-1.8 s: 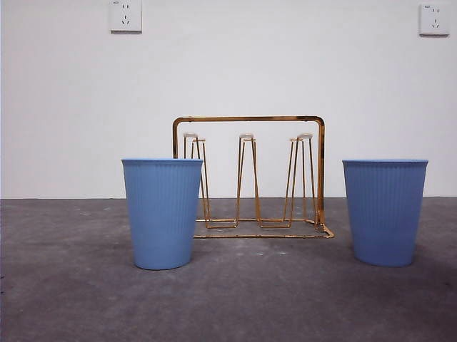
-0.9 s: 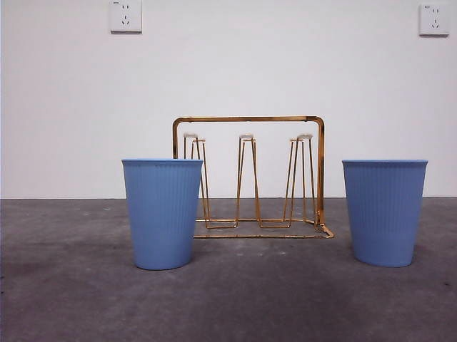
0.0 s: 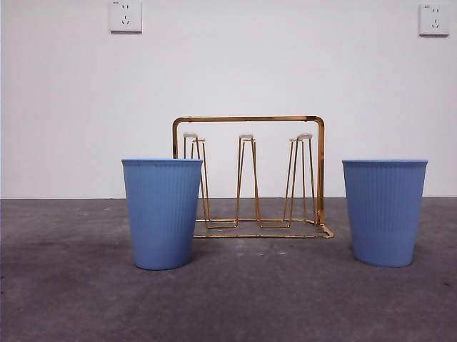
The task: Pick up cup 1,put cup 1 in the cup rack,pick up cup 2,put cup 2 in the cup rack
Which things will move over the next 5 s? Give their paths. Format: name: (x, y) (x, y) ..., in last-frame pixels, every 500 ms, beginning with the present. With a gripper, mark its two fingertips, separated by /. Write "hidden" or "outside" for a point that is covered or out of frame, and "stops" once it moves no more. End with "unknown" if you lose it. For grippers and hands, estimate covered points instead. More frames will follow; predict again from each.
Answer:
blue ribbed cup: (384, 209) (384, 209) (384, 209) (384, 209) (380, 205) (370, 169) (358, 109) hidden hidden hidden hidden
right gripper: outside outside (384, 122)/(452, 144) (383, 176)/(437, 189) (400, 174)/(426, 180) (408, 141)/(414, 143) (400, 84)/(406, 86) outside outside outside outside

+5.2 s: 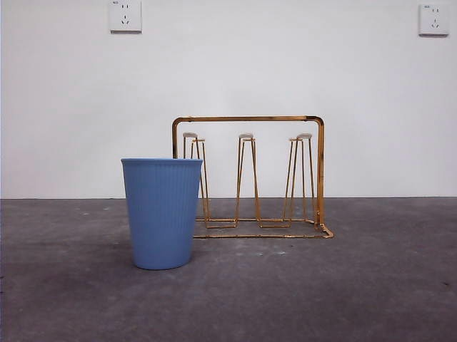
blue ribbed cup: hidden hidden hidden hidden hidden hidden hidden (328, 61) (318, 72) (309, 86) (309, 103)
left gripper: outside outside outside outside outside outside outside (300, 66)/(352, 58) (292, 77)/(343, 70) (285, 90)/(333, 85) (284, 113)/(331, 110)

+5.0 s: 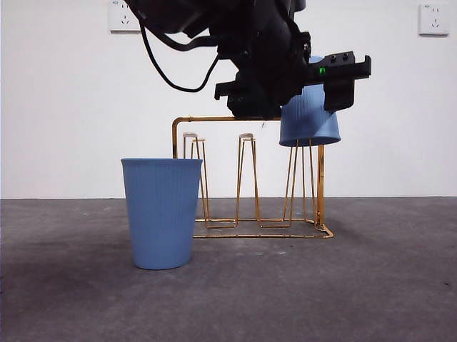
blue ribbed cup: (309, 104) (309, 128) (308, 148) (308, 172) stops
left gripper: (284, 114)/(331, 111) (283, 138)/(329, 135) (281, 157)/(329, 157) (281, 181)/(329, 181) (280, 200)/(341, 200) (276, 193)/(353, 187) (281, 129)/(362, 104) outside outside outside outside
right gripper: outside outside outside outside outside outside outside (232, 0)/(279, 8) (206, 81)/(255, 98) (179, 137)/(229, 157) (182, 181)/(212, 194)

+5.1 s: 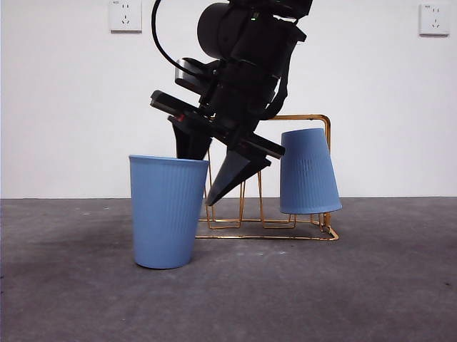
blue ribbed cup: (166, 209) (163, 196) (166, 1) hidden hidden hidden hidden hidden hidden hidden hidden
right gripper: (185, 194)/(208, 204) (196, 190)/(201, 193) outside outside outside outside outside outside outside outside outside

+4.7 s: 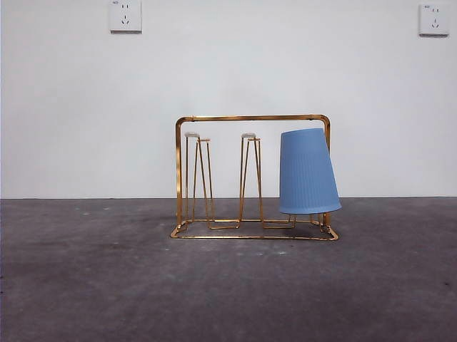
blue ribbed cup: hidden hidden hidden (154, 1) (175, 37) (187, 66) (189, 92) (192, 117) (192, 143) (192, 161) (193, 170)
left gripper: outside outside outside outside (149, 33)/(201, 21) (164, 68)/(214, 61) (166, 92)/(215, 90) (171, 117)/(217, 118) (172, 141)/(218, 143) (173, 158)/(219, 161) (173, 167)/(219, 172)

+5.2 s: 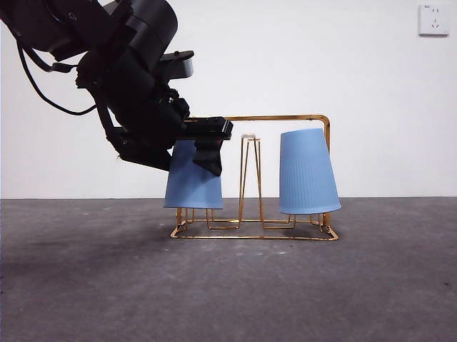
left gripper: (174, 170)/(219, 176) (160, 191)/(218, 195) (146, 194)/(206, 197) (113, 111)/(176, 89) outside outside outside outside outside outside outside

